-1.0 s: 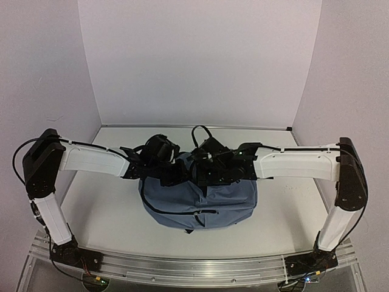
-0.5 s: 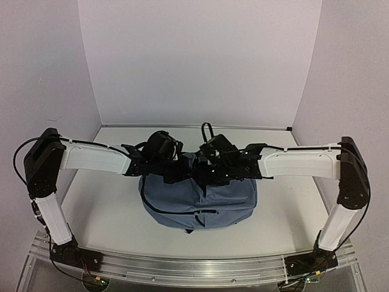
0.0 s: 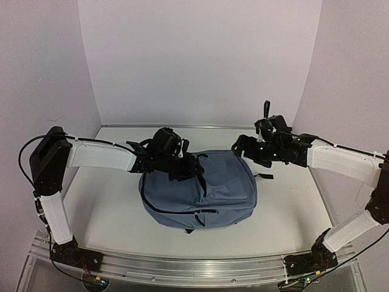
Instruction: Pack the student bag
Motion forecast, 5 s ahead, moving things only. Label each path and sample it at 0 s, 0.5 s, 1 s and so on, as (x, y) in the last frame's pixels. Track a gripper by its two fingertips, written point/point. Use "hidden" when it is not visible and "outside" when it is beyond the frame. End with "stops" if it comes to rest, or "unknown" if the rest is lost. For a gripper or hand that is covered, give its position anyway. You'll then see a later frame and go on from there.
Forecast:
robot's left gripper: (196, 175)/(203, 171) (159, 164)/(173, 155) (137, 165)/(151, 157) (143, 171)/(150, 167) (146, 172)/(148, 171) (147, 173)/(148, 172) (144, 158)/(156, 151) (179, 158)/(191, 151) (192, 162)/(202, 154) (198, 162)/(199, 160) (199, 158)/(200, 157)
robot's right gripper: (232, 149)/(252, 156) (230, 153)/(243, 159) (208, 152)/(216, 157) (203, 154)/(210, 160) (199, 156)/(204, 160) (199, 160)/(200, 160) (197, 160)/(197, 160) (198, 166)/(198, 166) stops

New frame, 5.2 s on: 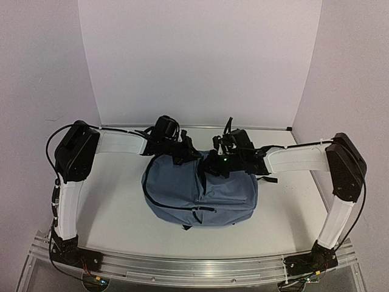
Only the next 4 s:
robot's left gripper: (200, 156)/(200, 156) (199, 155)/(199, 155) (199, 155)/(199, 155) (199, 155)/(199, 155) (197, 156)/(198, 155) (187, 154)/(195, 147) (154, 139)/(168, 129) (105, 150)/(122, 139) (72, 150)/(91, 140)
robot's right gripper: (199, 168)/(199, 168) (201, 176)/(201, 176) (202, 187)/(202, 187) (204, 194)/(204, 194) (203, 197)/(203, 197) (197, 198)/(207, 203) (205, 174)/(225, 179) (242, 151)/(262, 159) (289, 133)/(308, 142)

